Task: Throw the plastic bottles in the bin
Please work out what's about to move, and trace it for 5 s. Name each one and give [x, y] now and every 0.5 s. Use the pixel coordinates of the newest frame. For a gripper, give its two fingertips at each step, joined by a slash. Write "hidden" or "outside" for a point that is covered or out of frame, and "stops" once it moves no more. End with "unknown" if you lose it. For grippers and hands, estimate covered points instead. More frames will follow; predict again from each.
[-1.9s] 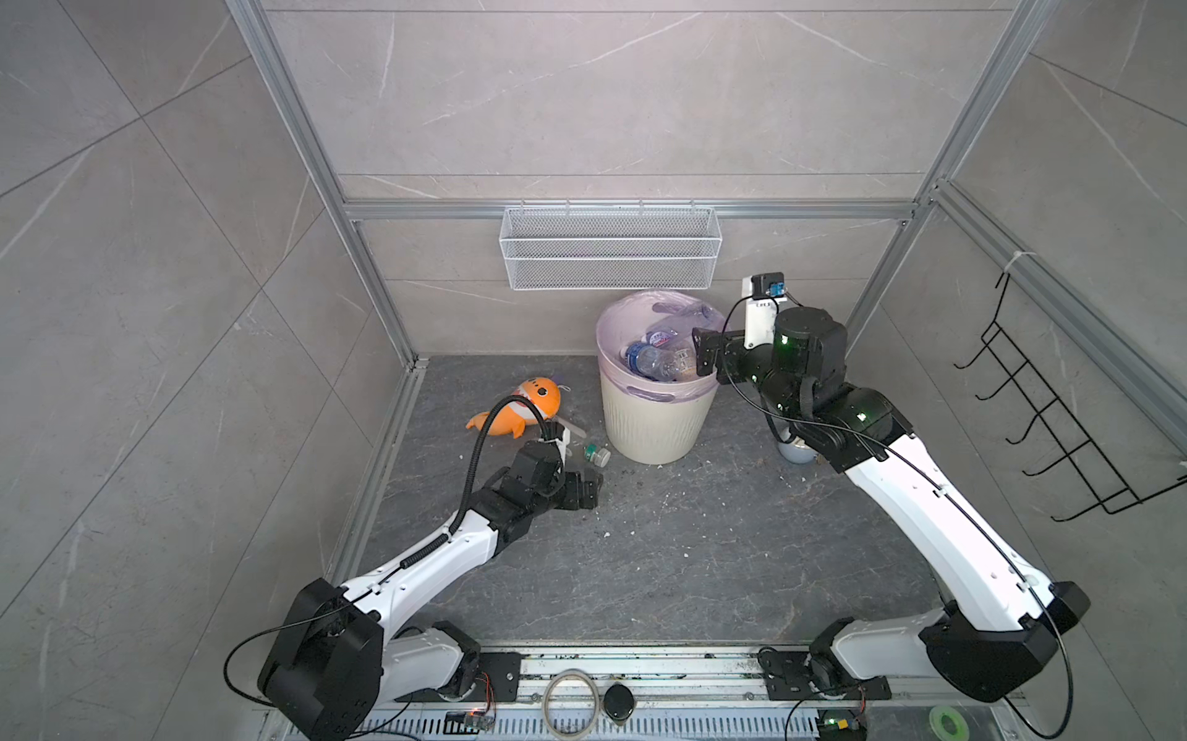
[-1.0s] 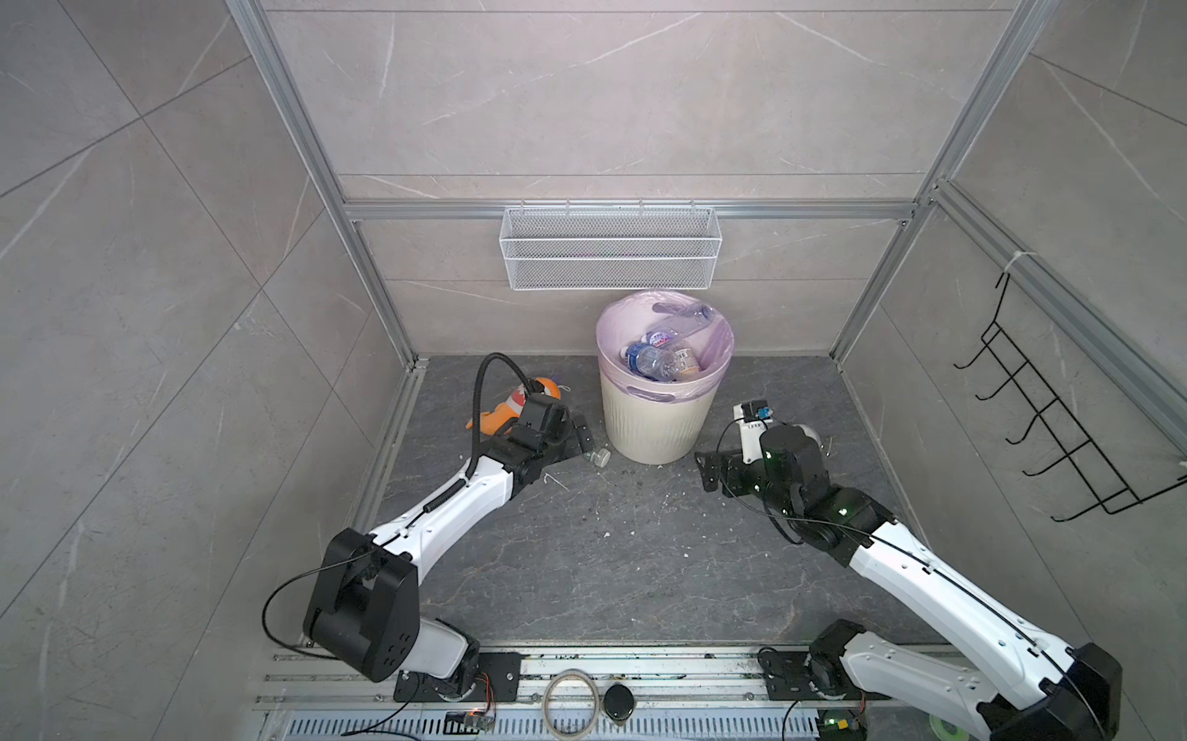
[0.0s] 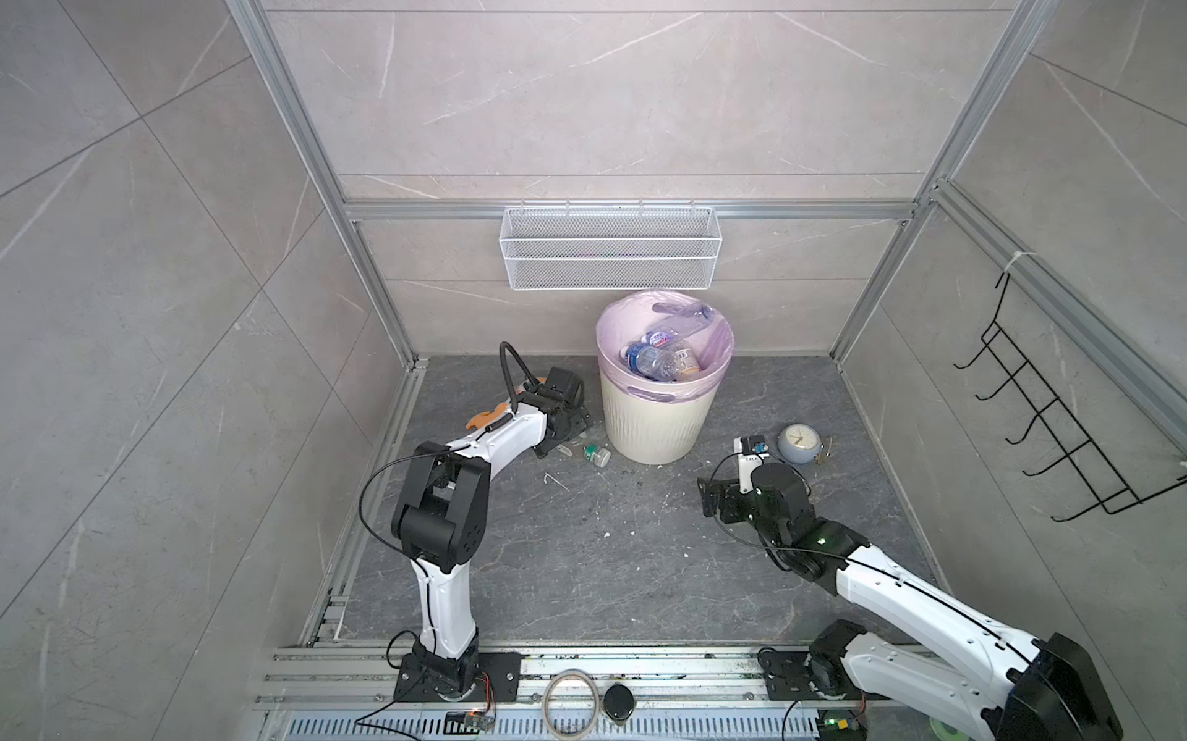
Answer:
clear plastic bottle with green label: [579, 441] [579, 441] [561, 460] [556, 465] [555, 465] [559, 473] [564, 483] [570, 494] [567, 495] [574, 455] [620, 377]
left gripper: [586, 428]/[564, 446] [586, 428]/[562, 448] [574, 450]/[546, 463] [571, 456]/[542, 467] [570, 456]/[540, 465] [574, 462]/[545, 468] [581, 471]/[553, 472] [588, 479]/[560, 477] [587, 482]/[556, 478] [596, 448]/[562, 443] [627, 342]/[597, 339]

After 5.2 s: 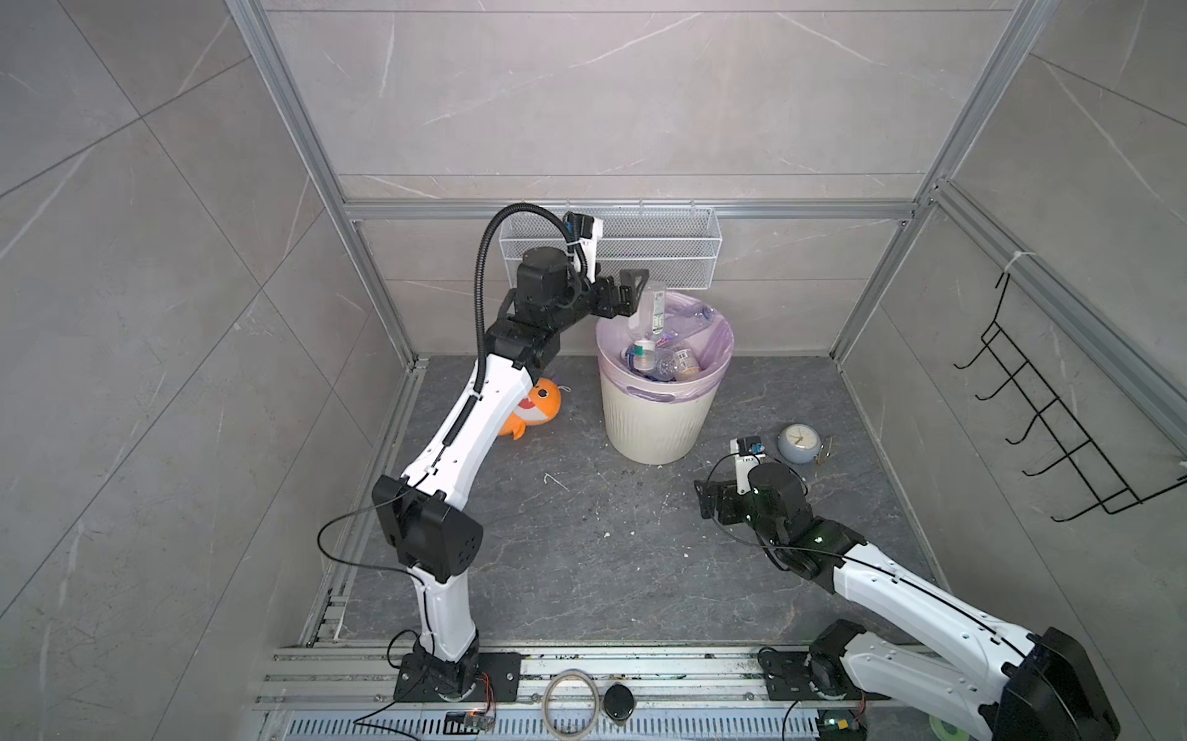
left gripper: [647, 272]/[621, 270] [621, 321]/[595, 318] [596, 362]/[570, 361] [563, 411]/[542, 409] [544, 456]/[524, 455] [523, 468]/[506, 465] [511, 474]/[496, 470] [514, 475]/[499, 471] [512, 482]/[499, 478] [505, 473]/[493, 469] [501, 468]/[490, 464]
right gripper: [695, 484]/[707, 480] [695, 484]/[707, 480] [696, 481]/[708, 477] [703, 471]/[714, 467] [716, 458]/[727, 454] [723, 462]/[734, 459] [729, 465]/[739, 461] [734, 465]/[744, 461] stops

